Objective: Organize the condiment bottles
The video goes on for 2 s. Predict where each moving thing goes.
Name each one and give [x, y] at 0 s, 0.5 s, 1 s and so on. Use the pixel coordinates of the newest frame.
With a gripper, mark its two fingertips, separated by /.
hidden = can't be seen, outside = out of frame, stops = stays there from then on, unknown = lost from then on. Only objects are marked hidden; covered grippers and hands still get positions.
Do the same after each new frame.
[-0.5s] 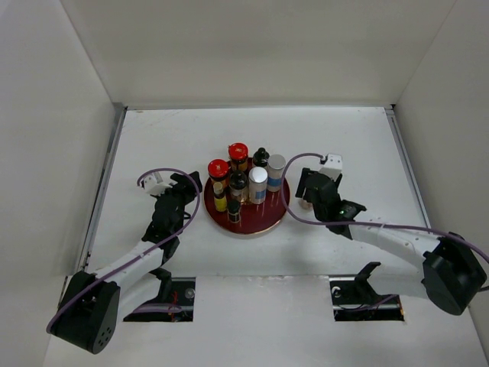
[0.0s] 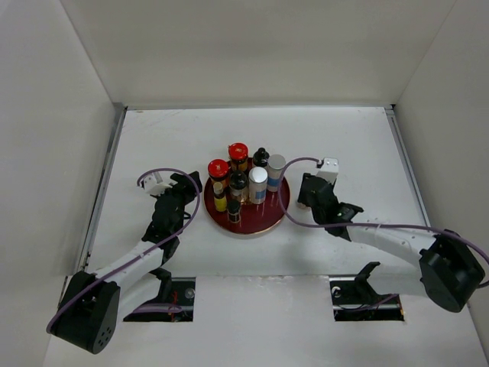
pink-capped spice bottle: [305, 197] [278, 209] [264, 213] stops
robot's left gripper: [182, 181]/[196, 172] [182, 181]/[196, 172] [179, 181]/[194, 171] [171, 164]/[190, 150] [181, 168]/[205, 154]
robot's right gripper: [303, 187]/[316, 189] [274, 196]/[287, 194] [255, 207]/[274, 201] [297, 168]/[300, 168] [301, 172]/[320, 177]

